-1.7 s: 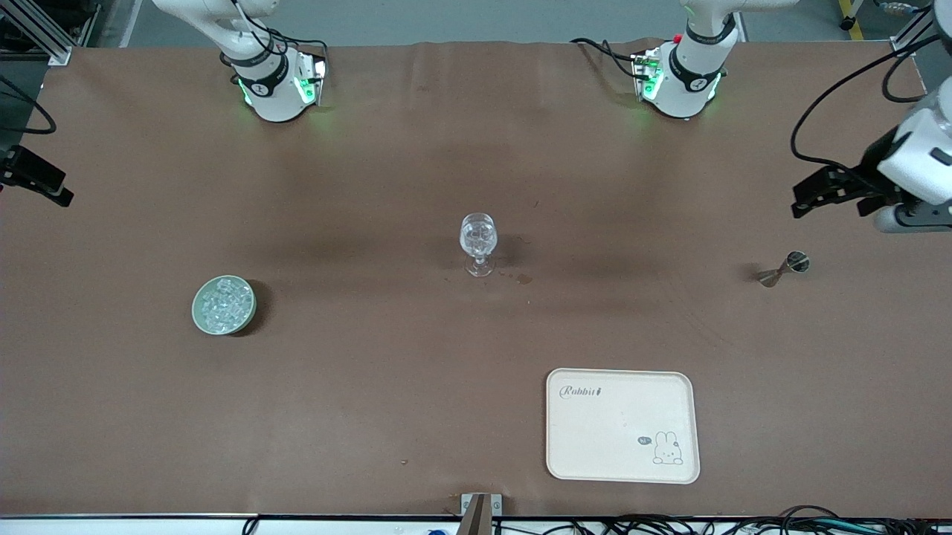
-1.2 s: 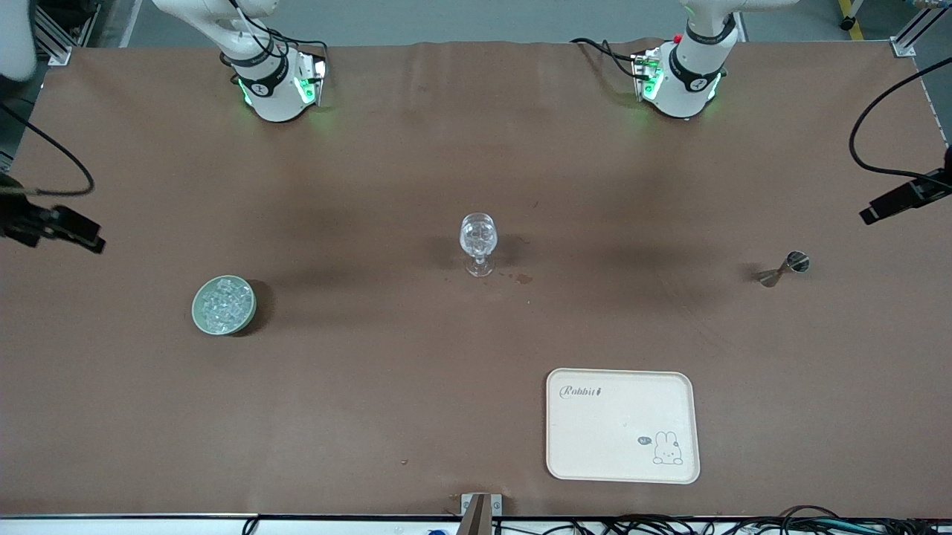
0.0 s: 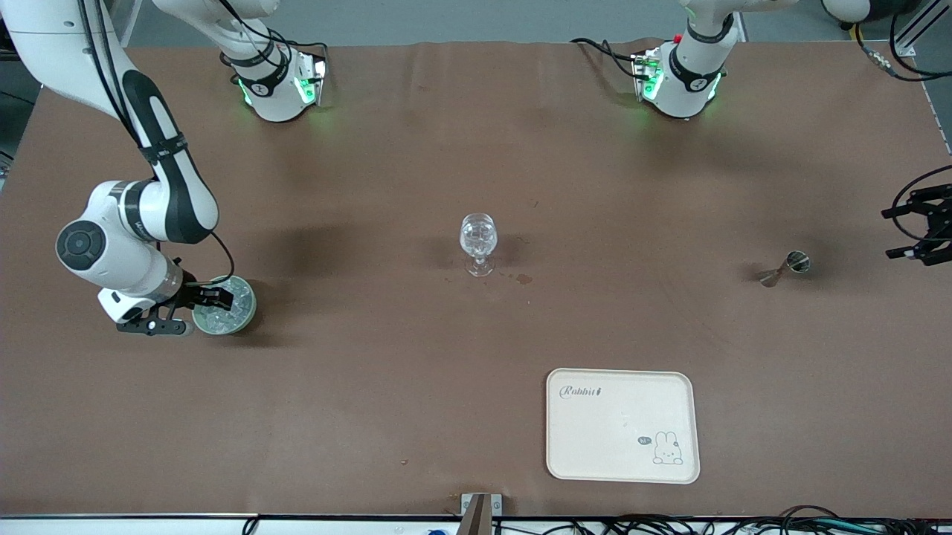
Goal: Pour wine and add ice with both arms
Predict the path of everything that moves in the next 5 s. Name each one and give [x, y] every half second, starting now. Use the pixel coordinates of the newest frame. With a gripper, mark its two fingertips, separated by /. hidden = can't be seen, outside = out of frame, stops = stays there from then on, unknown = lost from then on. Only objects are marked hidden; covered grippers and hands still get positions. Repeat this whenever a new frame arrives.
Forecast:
metal jigger: [785, 269] [785, 269] [785, 269] [785, 269] [785, 269] [785, 269] [785, 269] [785, 269] [794, 266] [795, 258] [770, 251]
clear ice cube: [232, 302] [232, 302] [232, 302] [232, 302] [232, 302] [229, 302] [213, 303] [158, 288] [84, 248] [57, 222] [59, 220]
robot's left gripper: [888, 254]/[883, 217] [836, 268]/[831, 231] [808, 277]/[799, 241] [806, 288]/[796, 251] [796, 289]/[785, 254] [787, 292]/[773, 259] [782, 288]/[771, 262] [779, 278]/[774, 268] [785, 275]/[781, 266] [810, 269]/[806, 260] [757, 259]/[756, 249]
robot's right gripper: [191, 305]/[226, 307] [203, 305]/[234, 306] [208, 305]/[233, 306] [214, 306]/[228, 306] [215, 306]/[227, 307] [212, 305]/[223, 306] [204, 309]/[216, 309] [139, 307]/[153, 308] [61, 258]/[79, 259] [37, 230]/[56, 232] [40, 231]/[58, 233]

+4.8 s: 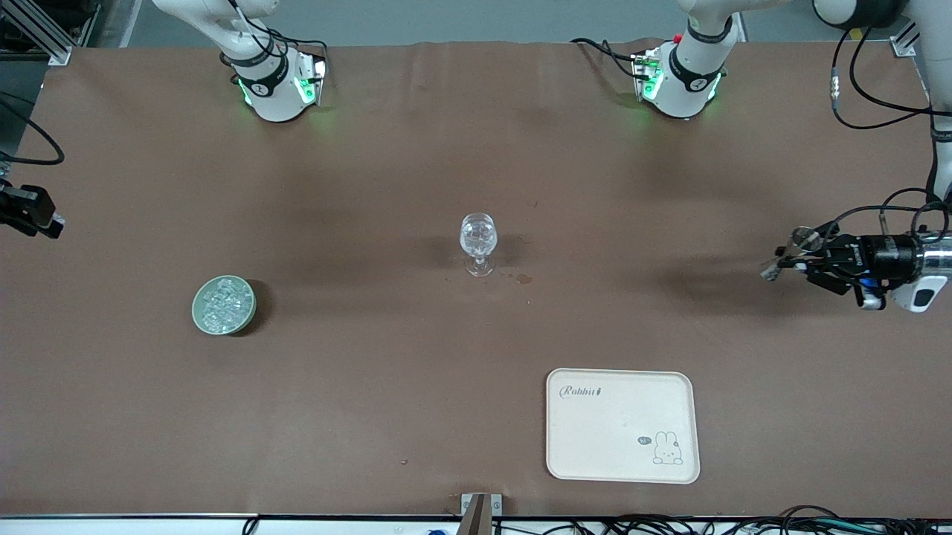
metal jigger: [788, 254] [744, 249] [676, 251] [601, 250] [544, 248] [516, 245] [503, 239] [499, 234] stops
robot's left gripper: [781, 263]/[779, 253] [733, 257]/[733, 247] [668, 258]/[671, 248] [587, 258]/[590, 248] [539, 264]/[542, 255] [517, 258]/[520, 249] [503, 251]/[507, 242] stops

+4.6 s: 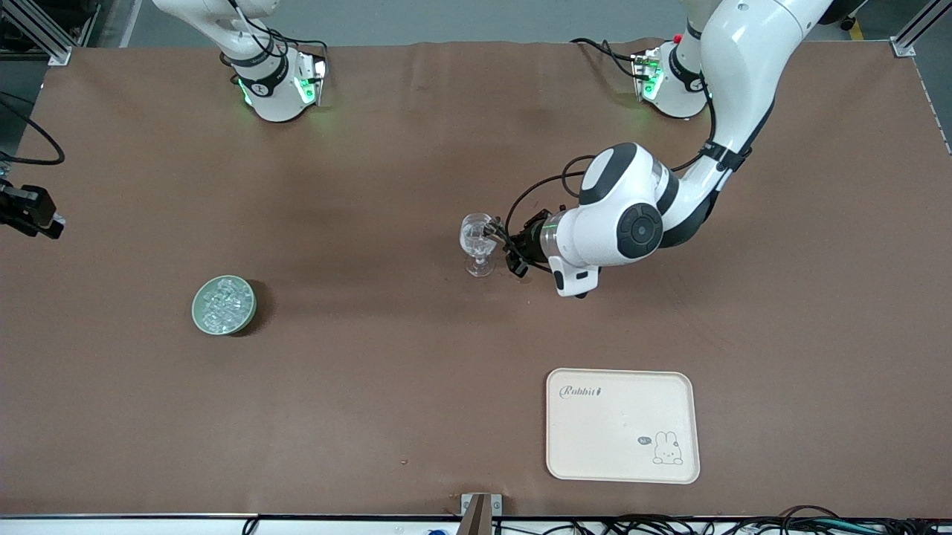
metal jigger: [495, 233] [494, 232] [494, 232] [516, 251] [537, 270] [566, 293] [621, 329] [644, 355] [647, 382] [643, 394] [640, 399]
robot's left gripper: [506, 249]/[511, 241] [506, 248]/[511, 240] [505, 246]/[509, 238] [491, 239]/[496, 230] [531, 272]/[534, 262] [569, 305]/[572, 294] [621, 344]/[621, 333] [645, 368]/[643, 357] [635, 396]/[632, 386] [639, 408]/[635, 398] [629, 413]/[625, 403]
robot's right gripper: [40, 231]/[59, 233] [40, 231]/[59, 233] [41, 231]/[59, 233] [43, 231]/[61, 232] [102, 226]/[119, 229] [262, 193]/[278, 197] [386, 186]/[400, 192] [451, 206]/[464, 212] [474, 216]/[486, 222] stops

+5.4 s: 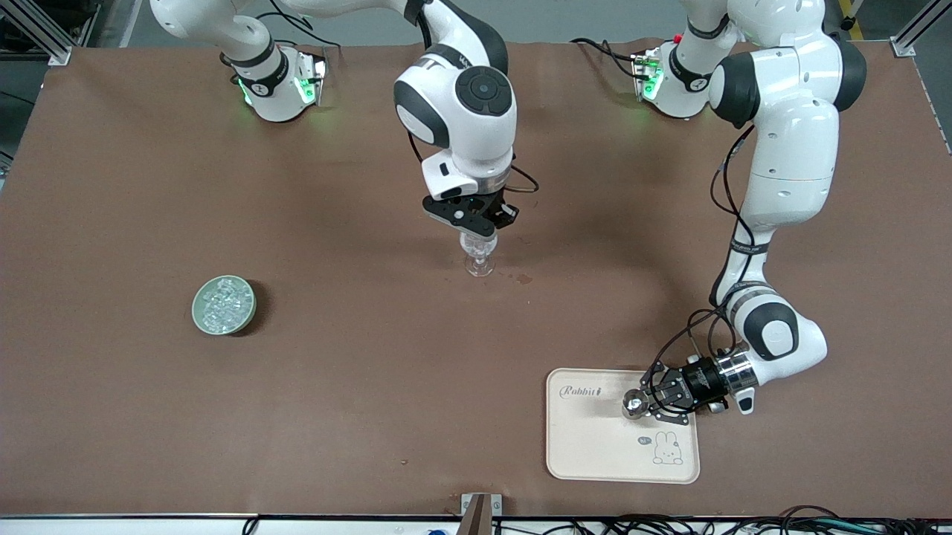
robot's left gripper: [630, 414]/[626, 405] [638, 416]/[629, 394] [650, 420]/[634, 377] [690, 392]/[679, 347] [708, 377]/[702, 339] [775, 342]/[786, 329] [832, 305]/[878, 305] [846, 286]/[905, 290] [858, 283]/[923, 286] [834, 239]/[899, 237] [808, 214]/[870, 213]
robot's right gripper: [475, 223]/[486, 229] [472, 223]/[489, 230] [466, 221]/[492, 233] [374, 211]/[422, 232] [156, 218]/[213, 240] outside/[60, 227] outside/[52, 203] stops

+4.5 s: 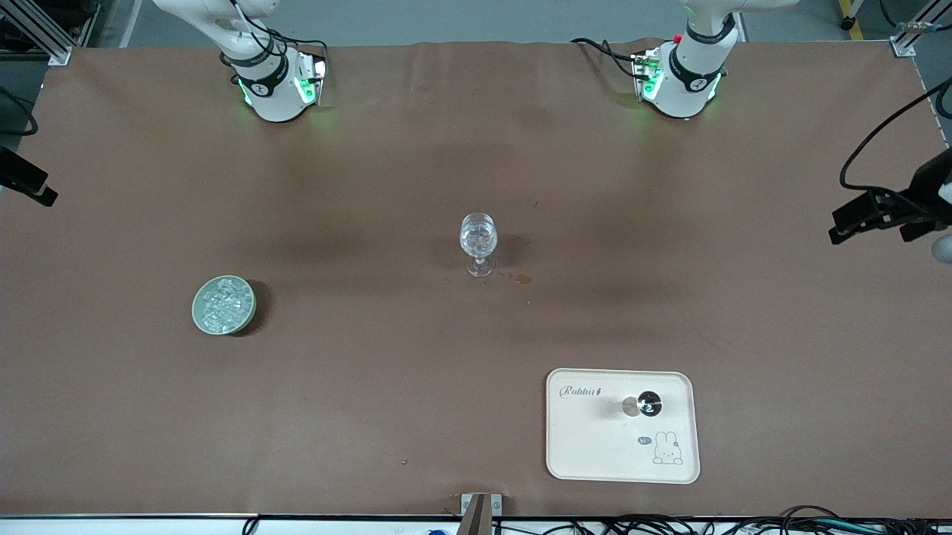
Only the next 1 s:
robot's left gripper: [834, 240]/[899, 238] [808, 214]/[871, 213] [788, 212]/[850, 210]

